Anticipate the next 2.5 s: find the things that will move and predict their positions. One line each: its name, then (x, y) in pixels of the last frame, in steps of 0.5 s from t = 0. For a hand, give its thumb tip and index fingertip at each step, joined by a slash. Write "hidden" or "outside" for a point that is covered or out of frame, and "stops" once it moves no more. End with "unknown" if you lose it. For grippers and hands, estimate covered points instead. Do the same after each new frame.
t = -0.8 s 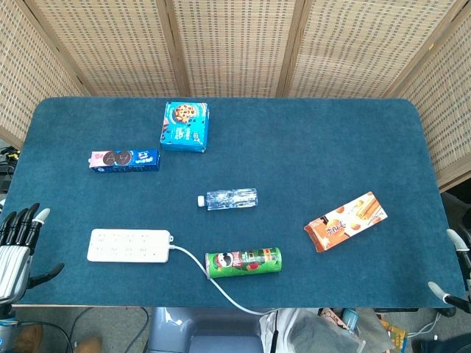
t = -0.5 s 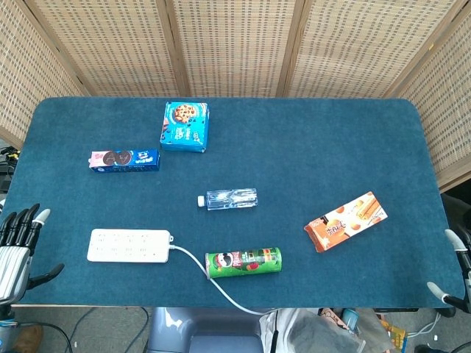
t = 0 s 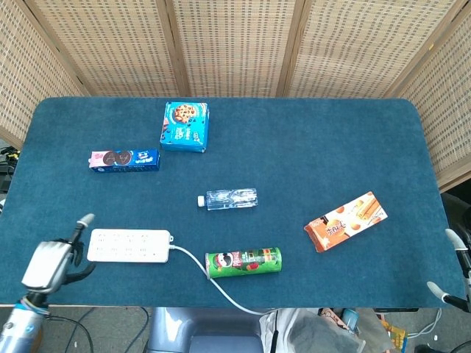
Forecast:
left robot hand: (94, 263)/(93, 215) (116, 258)/(132, 243) (135, 257)/(150, 245) (141, 257)/(155, 247) (141, 257)/(155, 247) (102, 242)/(120, 218)

